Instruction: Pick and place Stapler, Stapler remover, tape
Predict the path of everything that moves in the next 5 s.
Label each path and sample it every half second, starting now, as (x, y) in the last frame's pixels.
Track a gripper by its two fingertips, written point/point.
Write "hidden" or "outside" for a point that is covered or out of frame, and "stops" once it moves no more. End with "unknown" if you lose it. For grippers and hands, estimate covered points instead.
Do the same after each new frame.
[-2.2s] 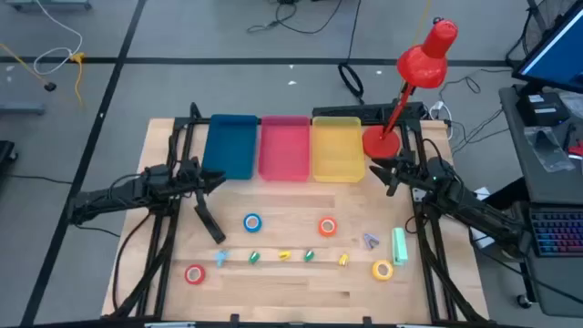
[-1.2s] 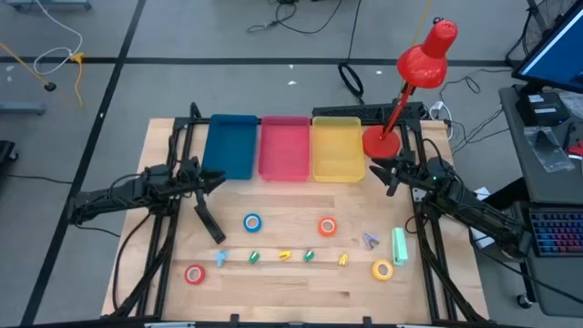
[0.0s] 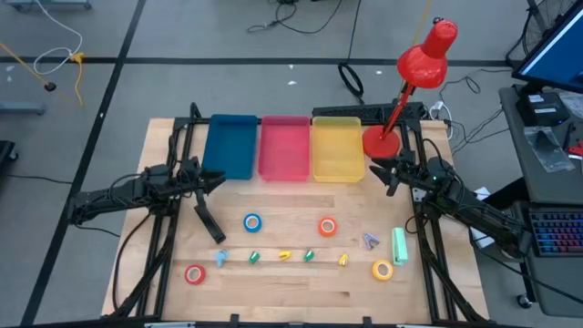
robot's left gripper: (226, 174)/(228, 179) (226, 174)/(228, 179) (226, 171)/(227, 177) (223, 164)/(223, 169) (223, 167)/(222, 170) (225, 172)/(224, 176) (220, 194)/(224, 196) (218, 201)/(223, 202) (196, 208)/(203, 207) (190, 207)/(197, 205) (189, 212)/(196, 210)
robot's right gripper: (369, 166)/(372, 160) (369, 166)/(372, 160) (369, 166)/(372, 160) (370, 163)/(372, 158) (372, 158)/(375, 154) (372, 158)/(375, 154) (372, 158)/(375, 154) (374, 154)/(378, 150) stops

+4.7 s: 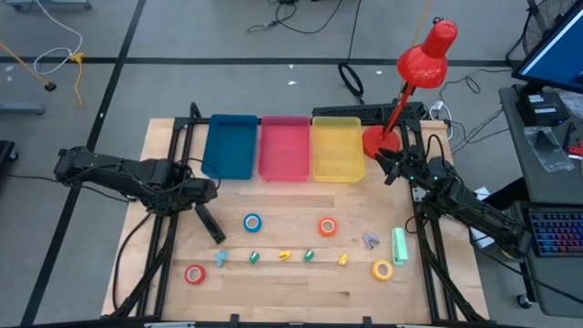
black stapler: (210, 223) (210, 223) (210, 223) (210, 223) (210, 223) (210, 223) (210, 223) (210, 224) (210, 225) (214, 222) (228, 209)
robot's left gripper: (190, 208)/(197, 206) (188, 213)/(196, 211) (186, 212)/(200, 207) (189, 210)/(202, 204) (188, 214)/(201, 208) (192, 219)/(204, 211) (194, 221)/(206, 214) (200, 222)/(209, 217) (202, 221)/(210, 217) (207, 216)/(215, 214) (234, 196)/(240, 195)

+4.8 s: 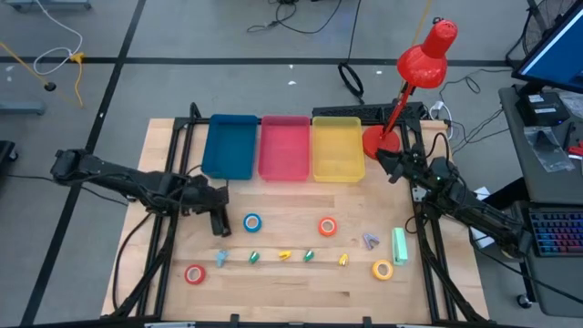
black stapler: (220, 215) (242, 201) (263, 187) (272, 184) (277, 183) (282, 183) (283, 182) (283, 182) (283, 182) (284, 182) (287, 178)
robot's left gripper: (219, 206)/(226, 204) (247, 185)/(251, 184) (270, 172)/(275, 174) (278, 176)/(282, 181) (286, 173)/(289, 180) (290, 173)/(292, 181) (291, 173)/(293, 181) (289, 174)/(292, 182) (290, 174)/(292, 183) (290, 174)/(292, 183) (283, 168)/(287, 183)
robot's right gripper: (374, 153)/(376, 150) (363, 161)/(362, 156) (335, 166)/(334, 158) (310, 166)/(310, 155) (299, 168)/(298, 152) (293, 174)/(291, 158) (292, 177)/(290, 162) (289, 180)/(285, 165) (289, 178)/(287, 169) stops

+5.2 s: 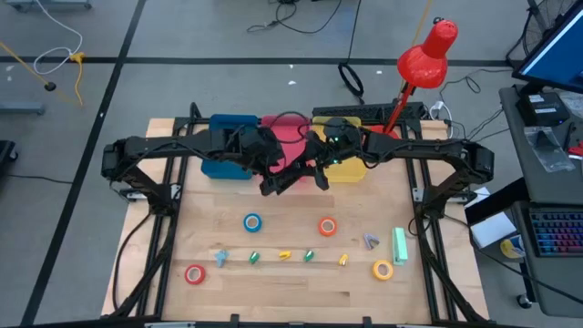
black stapler: (288, 176) (314, 141) (334, 141) (353, 140) (353, 141) (348, 142) (343, 143) (345, 146) stops
robot's left gripper: (278, 165)/(283, 180) (259, 149)/(267, 164) (245, 161)/(254, 172) (240, 164)/(250, 172) (243, 162)/(252, 171) stops
robot's right gripper: (293, 172)/(292, 164) (317, 141)/(320, 132) (344, 129)/(352, 124) (348, 133)/(356, 130) (349, 134)/(357, 132) (346, 135)/(354, 133) (339, 144)/(348, 140) (339, 150)/(348, 145) (339, 148)/(348, 143) (359, 171)/(367, 166) (386, 217)/(395, 217)

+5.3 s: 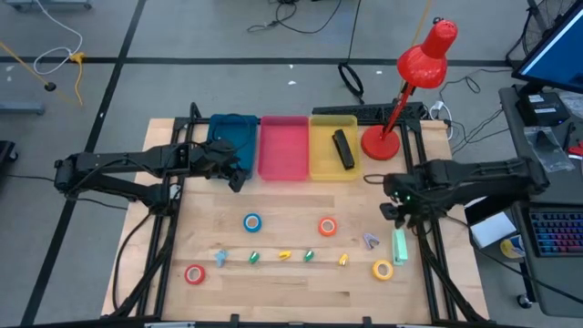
mint green stapler: (399, 246) (399, 246) (399, 246) (399, 246) (396, 246) (395, 245) (391, 239) (373, 210) (344, 176) (332, 154) (328, 143)
robot's right gripper: (397, 230)/(408, 229) (401, 237)/(412, 237) (401, 243)/(413, 244) (398, 248)/(410, 249) (391, 252)/(402, 253) (393, 253)/(399, 254) (386, 245)/(391, 246) (368, 214)/(373, 215) (337, 180)/(341, 180) (326, 160)/(329, 159) (323, 148)/(328, 148)

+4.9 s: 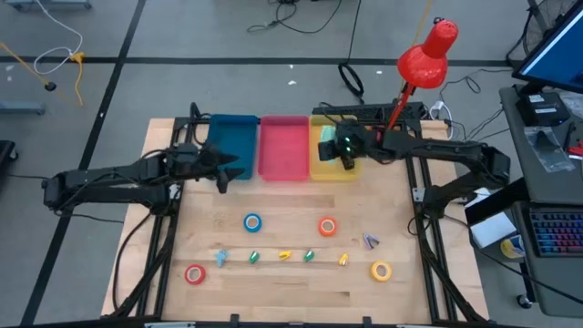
robot's right gripper: (323, 150)/(328, 149) (325, 151)/(330, 151) (325, 154)/(330, 153) (326, 151)/(331, 150) (326, 155)/(331, 154) (322, 155)/(329, 153) (322, 148)/(330, 146) (340, 167)/(345, 164) (348, 209)/(350, 203) (340, 236)/(337, 230) (347, 253)/(342, 249)

